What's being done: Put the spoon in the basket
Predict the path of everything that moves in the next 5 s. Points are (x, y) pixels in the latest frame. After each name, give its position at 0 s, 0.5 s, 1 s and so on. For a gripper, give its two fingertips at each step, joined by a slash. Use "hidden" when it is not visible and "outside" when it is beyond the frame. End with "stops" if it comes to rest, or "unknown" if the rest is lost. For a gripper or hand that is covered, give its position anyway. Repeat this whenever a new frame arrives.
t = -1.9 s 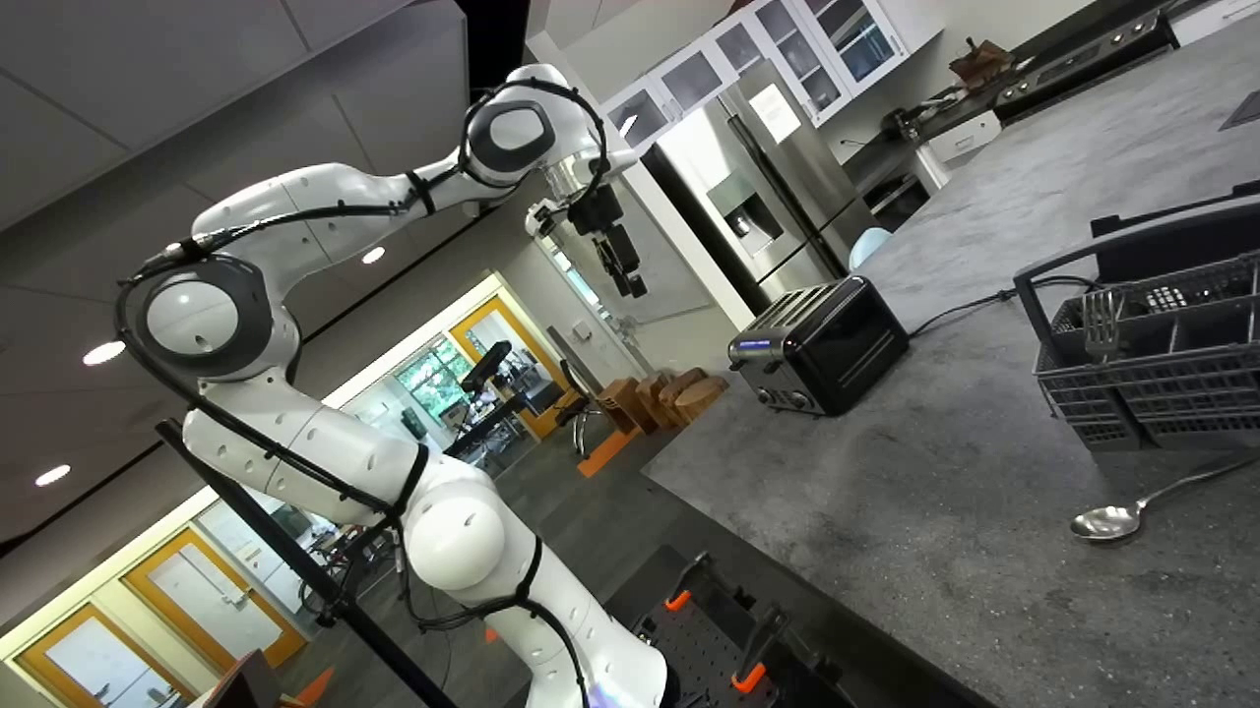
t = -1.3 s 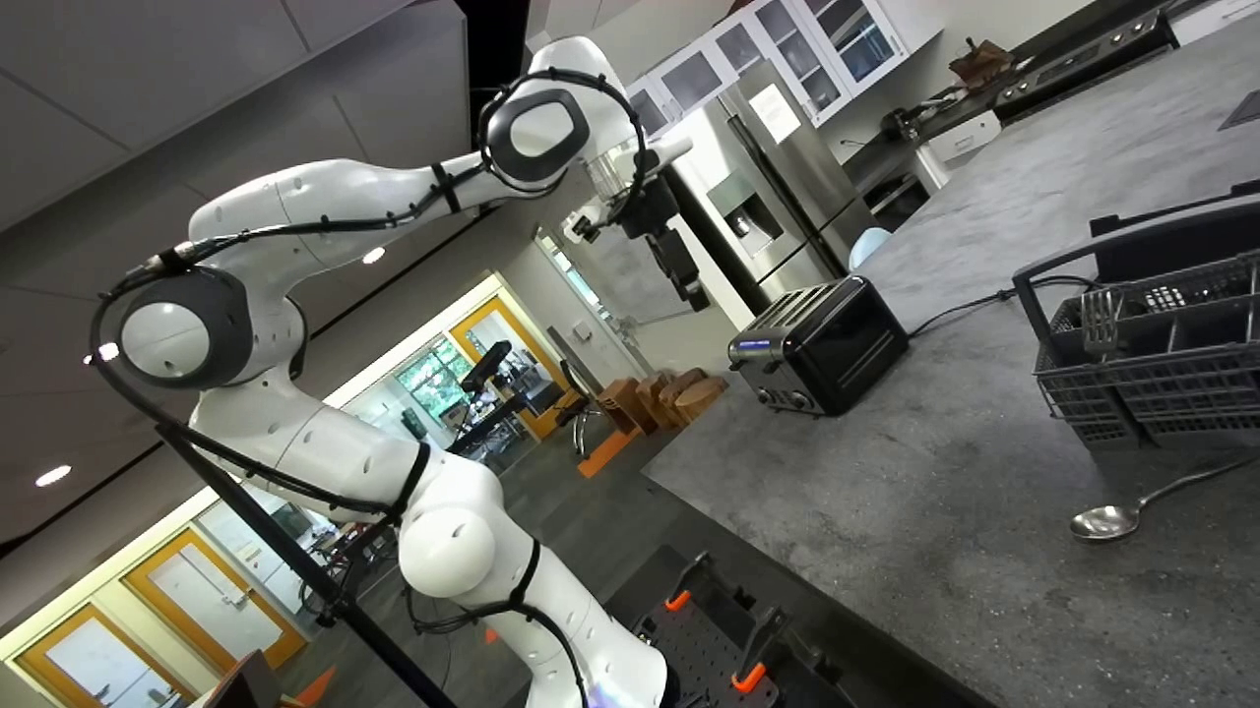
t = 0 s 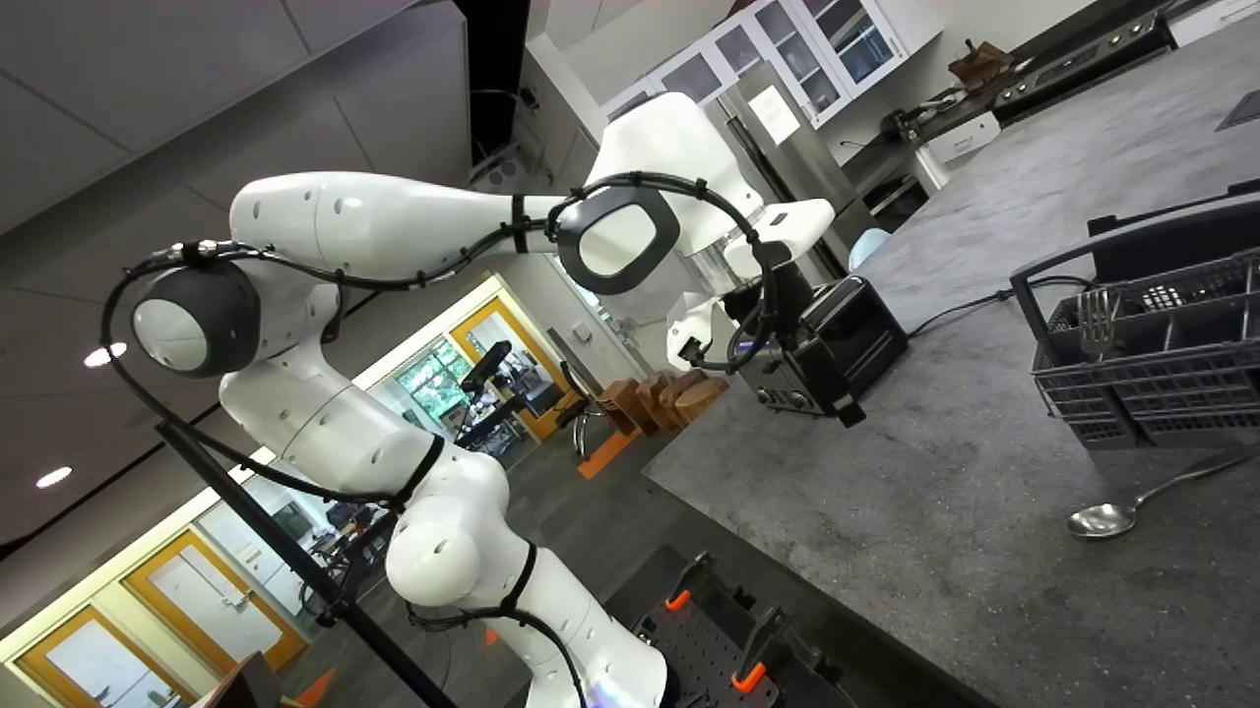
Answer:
metal spoon: (1158, 498) (1158, 498) (1158, 498) (1158, 498) (1158, 498) (1158, 498) (1158, 498) (1158, 498) (1158, 498) (1158, 496) (1123, 474)
gripper: (856, 419)/(827, 385) (957, 432)/(913, 403) (1066, 469)/(1001, 437) (1091, 474)/(1023, 443) (1108, 463)/(1041, 431) (1160, 481)/(1084, 445) (1179, 499)/(1102, 455) (1197, 511)/(1117, 465) (1205, 512)/(1133, 473) (1189, 497)/(1166, 484) (1174, 496)/(1168, 492)

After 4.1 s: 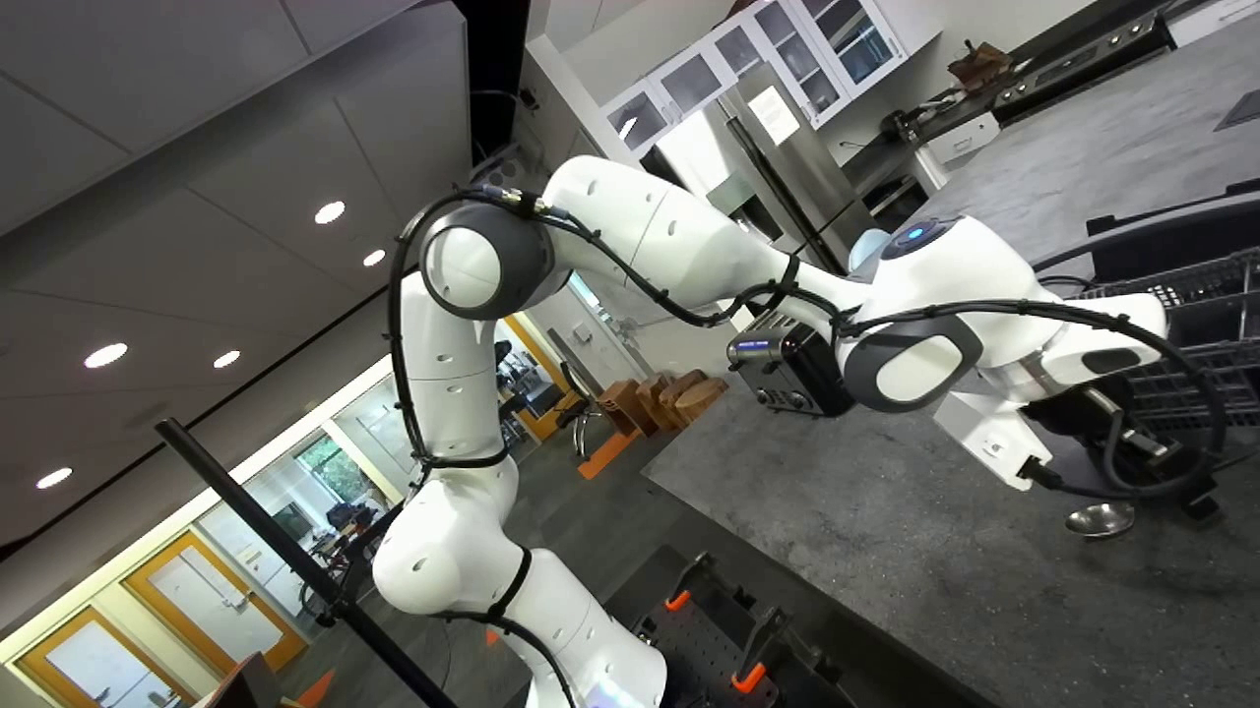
metal spoon: (1158, 498) (1158, 496) (1118, 470) (1075, 443) (1032, 422) (1000, 406) (1012, 393) (1030, 350) (1036, 324) hidden hidden
gripper: (1204, 511)/(1138, 475) (1185, 494)/(1168, 485) (1168, 497)/(1162, 494) (1117, 456)/(1113, 452) (1021, 414)/(1018, 410) (1014, 413)/(1012, 409) (1023, 401)/(1023, 395) (1029, 350)/(1031, 344) (1056, 339)/(1058, 332) (1023, 297)/(1028, 290) (1040, 255)/(1047, 248)

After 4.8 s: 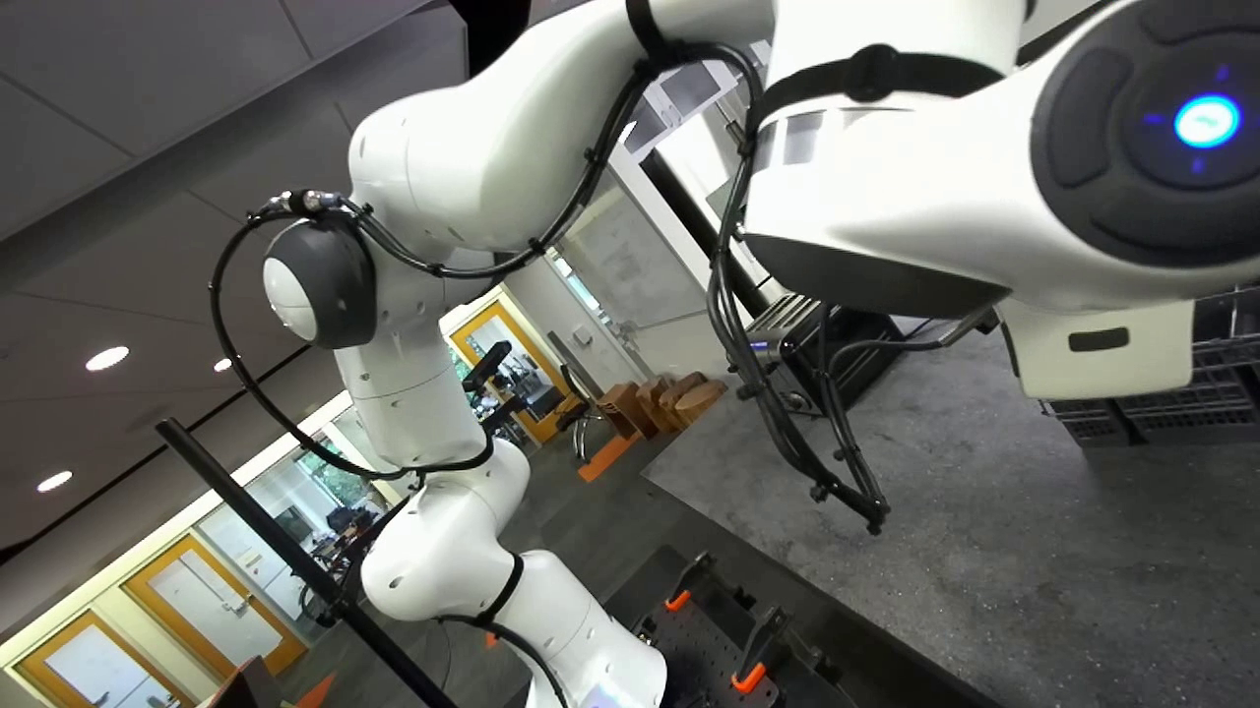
metal spoon: hidden hidden hidden hidden (1142, 260) (1163, 284) (1181, 305) hidden hidden hidden hidden
gripper: (1022, 270)/(1028, 263) (1076, 239)/(1084, 233) (1109, 230)/(1118, 225) (1122, 247)/(1130, 242) (1133, 273)/(1142, 269) (1151, 296)/(1159, 292) (1165, 314)/(1173, 310) (1172, 309)/(1181, 306) (1152, 313)/(1218, 286) (1129, 300)/(1252, 244) (1069, 241)/(1188, 175)

